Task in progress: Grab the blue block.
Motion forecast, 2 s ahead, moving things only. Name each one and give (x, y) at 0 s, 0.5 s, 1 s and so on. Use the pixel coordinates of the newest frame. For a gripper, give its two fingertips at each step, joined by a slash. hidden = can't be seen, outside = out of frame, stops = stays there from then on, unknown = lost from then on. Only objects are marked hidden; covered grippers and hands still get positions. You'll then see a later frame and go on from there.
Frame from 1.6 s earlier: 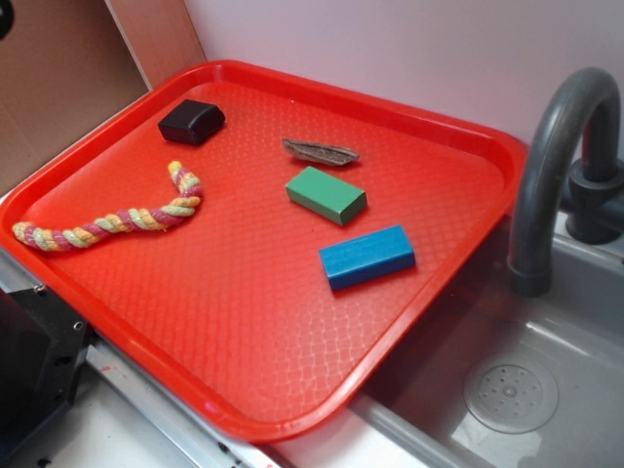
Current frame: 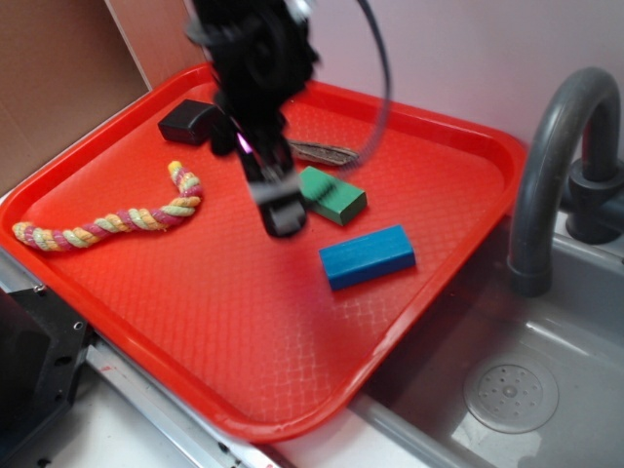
blue block: (368, 257) (368, 257) (361, 257) (353, 257) (345, 256)
robot's right gripper: (268, 159)/(287, 209) (338, 225)/(361, 285) (359, 237)/(384, 297) (366, 255)/(383, 305) (339, 227)/(359, 270)

